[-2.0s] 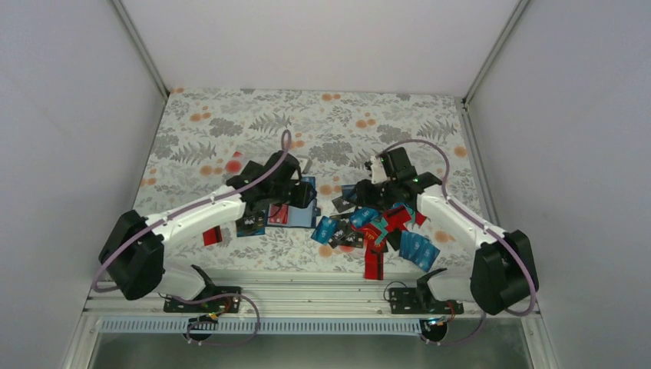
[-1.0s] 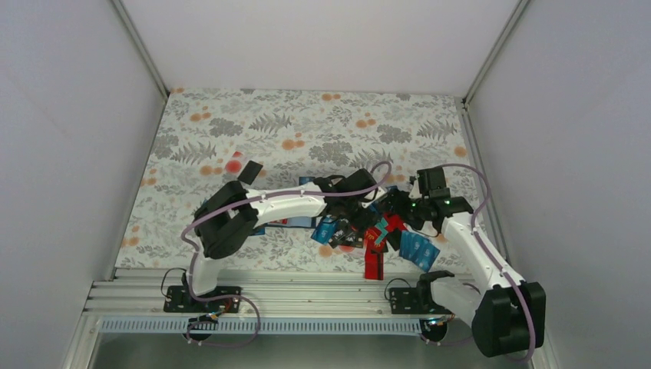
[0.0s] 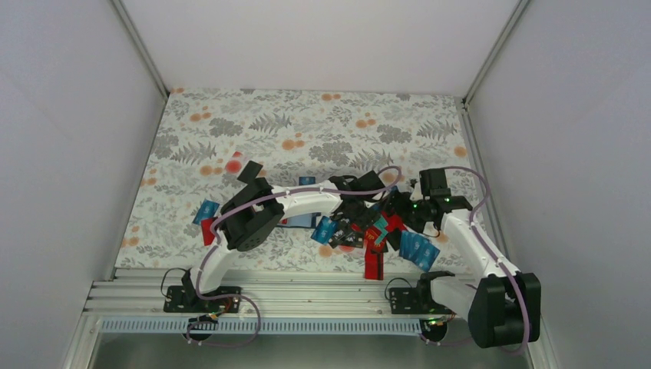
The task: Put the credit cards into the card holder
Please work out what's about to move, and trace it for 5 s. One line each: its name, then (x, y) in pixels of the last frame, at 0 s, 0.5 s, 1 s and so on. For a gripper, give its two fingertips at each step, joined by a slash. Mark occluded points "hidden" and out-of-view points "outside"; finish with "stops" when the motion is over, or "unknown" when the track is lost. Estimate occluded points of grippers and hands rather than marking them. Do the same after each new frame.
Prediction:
blue credit card: hidden hidden (363, 215) hidden hidden hidden (357, 219) (356, 220) (354, 221) stops
robot's left gripper: (357, 207)/(372, 224) (356, 208)/(371, 223) (348, 211)/(365, 225) (344, 212)/(363, 227) (350, 212)/(364, 224) (350, 212)/(362, 222) (347, 208)/(363, 219) (349, 209)/(368, 223) (353, 210)/(367, 220) (351, 210)/(365, 219) (357, 200)/(372, 210)
robot's right gripper: (381, 205)/(403, 219) (379, 204)/(401, 218) (378, 202)/(399, 216) (377, 202)/(398, 216) (377, 203)/(397, 217) (377, 203)/(397, 216) (376, 201)/(396, 215) (376, 202)/(396, 215) (377, 203)/(397, 217) (377, 202)/(396, 216) (374, 196)/(389, 208)

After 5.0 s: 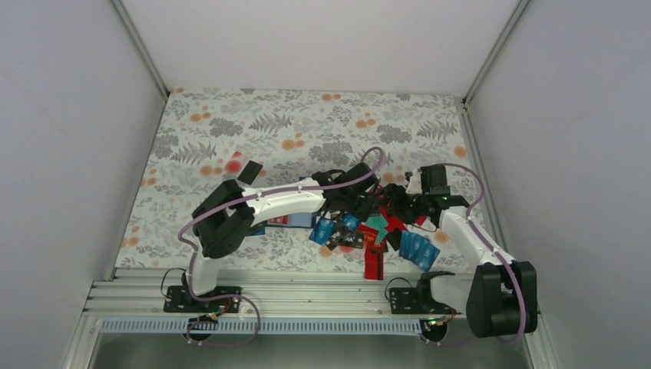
blue credit card: (350, 221) (350, 221) (350, 221) (348, 221) (349, 219) (350, 218) (352, 217) (356, 208) (344, 186) (321, 181) (316, 185)
robot's left gripper: (356, 201)/(372, 211) (349, 209)/(366, 221) (351, 208)/(365, 218) (351, 206)/(365, 214) (355, 201)/(368, 209) (357, 202)/(370, 210) (357, 202)/(370, 210) (340, 185)/(359, 195) (308, 177)/(322, 185) (306, 176)/(311, 185) (308, 178)/(310, 183)
robot's right gripper: (374, 197)/(389, 209) (375, 198)/(390, 210) (375, 199)/(391, 211) (373, 197)/(388, 209) (370, 194)/(380, 204) (369, 203)/(372, 206) (369, 204)/(369, 205) (368, 196)/(368, 197) (353, 174)/(354, 174) (330, 171)/(330, 170) (326, 174)/(326, 174)

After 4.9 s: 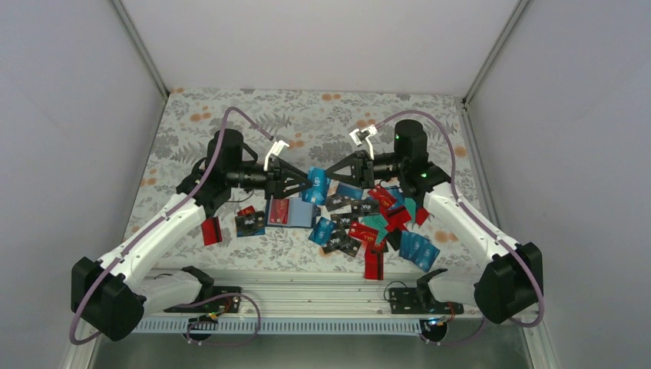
blue credit card: (316, 186) (315, 185) (303, 182) (284, 190) (280, 200) (283, 202) (285, 204) (286, 208) (287, 211) stops
robot's left gripper: (308, 178)/(310, 184) (309, 180)/(309, 180) (296, 178)/(296, 178) (275, 189)/(275, 189) (275, 197)/(276, 197) (278, 200)/(279, 200) (280, 202)/(281, 201) (281, 205)/(281, 205) (282, 207)/(282, 207) stops
robot's right gripper: (326, 174)/(326, 173) (325, 173)/(325, 173) (321, 172)/(324, 168) (300, 198)/(305, 197) (295, 214)/(297, 214) (305, 211)/(307, 211) (312, 211)/(313, 211) stops

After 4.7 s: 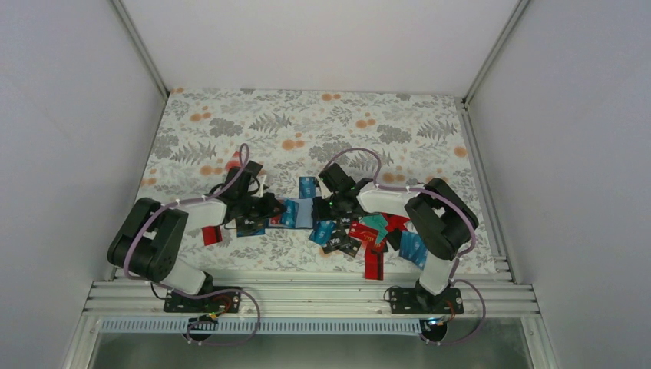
blue credit card: (289, 213) (290, 212) (291, 212) (293, 212) (295, 211) (298, 211) (300, 212) (302, 212) (303, 212) stops
robot's left gripper: (285, 209)/(285, 209) (286, 208)/(286, 208) (287, 207)/(287, 207) (288, 207)/(288, 207) (290, 208)/(291, 207) (293, 208)/(293, 208) (295, 209)/(295, 209) (296, 210)/(296, 209) (297, 210)/(297, 210) (299, 210)/(300, 210) (303, 214)/(303, 214)

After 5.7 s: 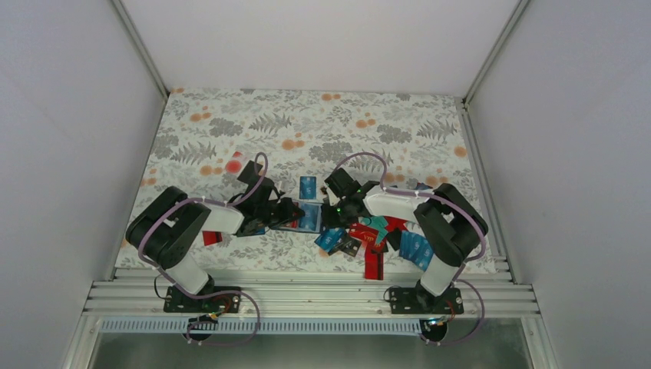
robot's left gripper: (303, 214)/(304, 214) (304, 214)/(305, 214) (297, 215)/(306, 212) (281, 212)/(305, 207) (266, 214)/(294, 212) (268, 218)/(295, 215) (269, 217)/(296, 214) (274, 209)/(300, 206) (277, 207)/(302, 203) (287, 201)/(312, 199) (296, 201)/(321, 200)

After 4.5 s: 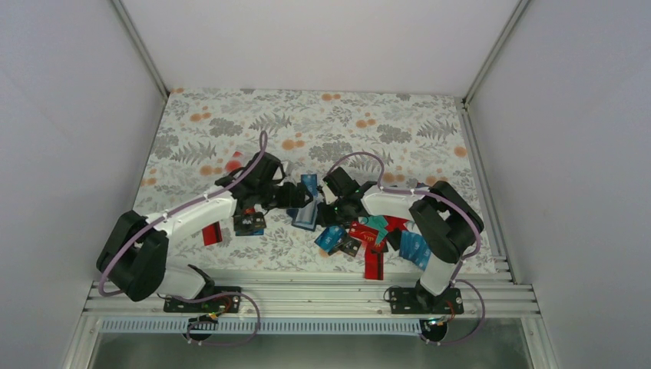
robot's left gripper: (287, 200)/(312, 198) (297, 201)/(321, 200) (312, 204)/(328, 203) (318, 204)/(330, 203) (303, 174)/(318, 175) (267, 195)/(280, 194) (280, 196)/(290, 195) (295, 206)/(305, 207) (305, 207)/(312, 209) stops
robot's right gripper: (318, 222)/(319, 222) (317, 222)/(318, 222) (319, 221)/(320, 221) (323, 222)/(325, 221) (324, 222)/(326, 222) (325, 223)/(327, 223) (324, 222)/(326, 222) (322, 208)/(324, 208) (328, 202)/(332, 201) (320, 209)/(321, 209) (321, 211)/(322, 211)

